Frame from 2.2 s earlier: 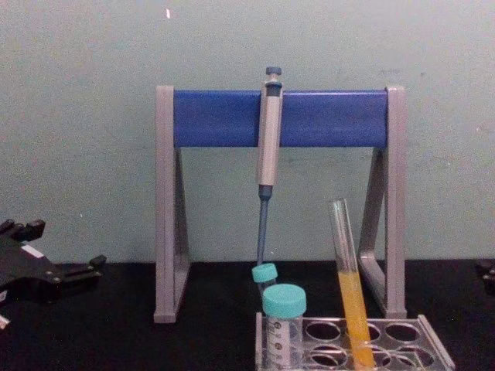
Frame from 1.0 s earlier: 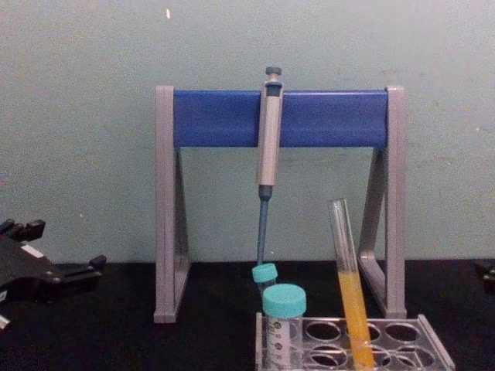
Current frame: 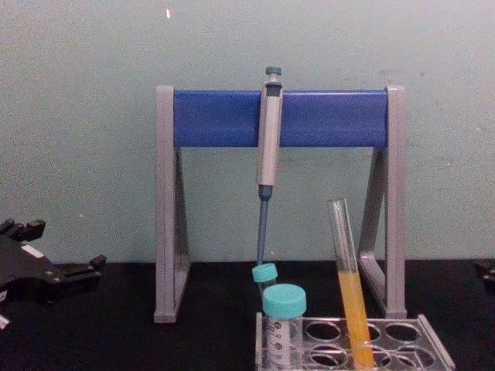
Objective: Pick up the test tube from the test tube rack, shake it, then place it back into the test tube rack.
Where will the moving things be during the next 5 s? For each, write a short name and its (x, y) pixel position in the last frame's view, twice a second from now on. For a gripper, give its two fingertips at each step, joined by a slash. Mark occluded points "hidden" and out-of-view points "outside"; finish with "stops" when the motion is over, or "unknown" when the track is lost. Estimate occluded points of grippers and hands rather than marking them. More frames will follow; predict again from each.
robot's right gripper: (483, 267)/outside (483, 267)/outside (483, 267)/outside (471, 267)/outside (425, 281)/(473, 252) (373, 286)/(415, 260) (331, 290)/(372, 265) (312, 298)/(354, 271) (309, 301)/(351, 270) (310, 301)/(352, 270) (318, 293)/(343, 275)

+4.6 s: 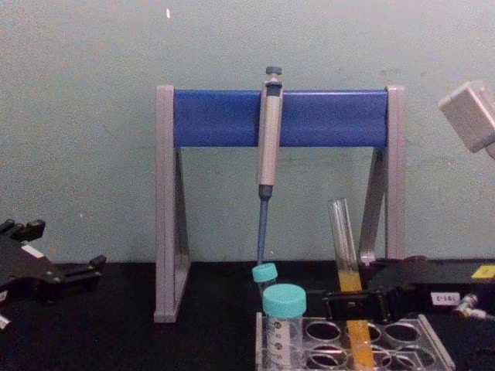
glass test tube with orange liquid: (352, 298) (352, 298) (351, 297) (350, 297) (358, 285) (366, 256) (372, 220) (381, 203) (389, 186) (380, 224) (370, 206)
robot's right gripper: (311, 300)/(350, 270) (320, 292)/(341, 276) (328, 288)/(338, 280) (328, 288)/(338, 280) (334, 275)/(344, 267) (346, 246)/(356, 240) (346, 194)/(356, 188) (334, 165)/(345, 160) (368, 178)/(379, 173) (357, 213)/(367, 207) (325, 186)/(336, 182)

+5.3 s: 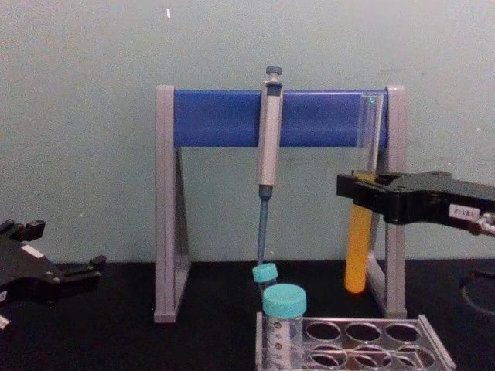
glass test tube with orange liquid: (364, 194) (395, 208) (370, 208) (341, 203) (361, 198) (375, 201) (368, 216) (352, 235) (348, 214) (354, 208) (361, 205)
robot's right gripper: (344, 183)/(355, 179) (376, 199)/(387, 194) (348, 221)/(358, 214) (319, 191)/(330, 187) (346, 188)/(357, 184) (351, 189)/(362, 185) (374, 213)/(385, 207) (333, 229)/(343, 223) (323, 202)/(334, 198) (348, 192)/(359, 188) (348, 192)/(359, 188)

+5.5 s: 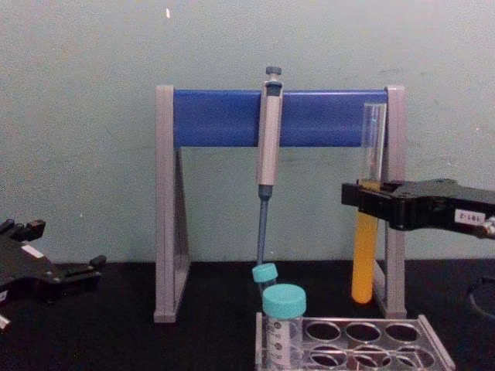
glass test tube with orange liquid: (368, 202) (369, 207) (370, 212) (370, 229) (370, 246) (369, 263) (367, 281) (365, 295) (362, 298) (357, 298) (357, 298)
robot's right gripper: (348, 192)/(359, 188) (349, 191)/(360, 187) (351, 195)/(362, 192) (349, 217)/(360, 213) (350, 232)/(361, 228) (348, 251)/(359, 246) (347, 268)/(358, 263) (344, 285)/(355, 280) (343, 286)/(354, 281) (333, 290)/(360, 276) (323, 296)/(370, 271)

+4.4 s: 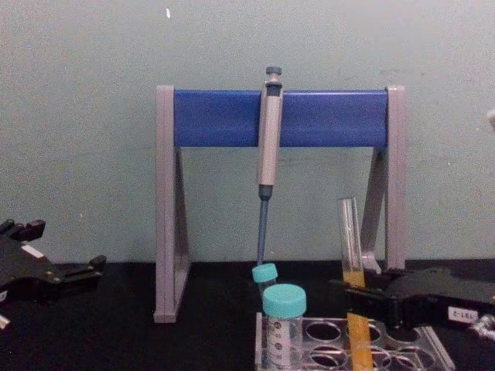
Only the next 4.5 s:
robot's right gripper: (336, 289)/(358, 278) (325, 294)/(368, 272) (336, 293)/(383, 267) (434, 277)/(486, 252) (461, 313)/outside (450, 336)/outside stops

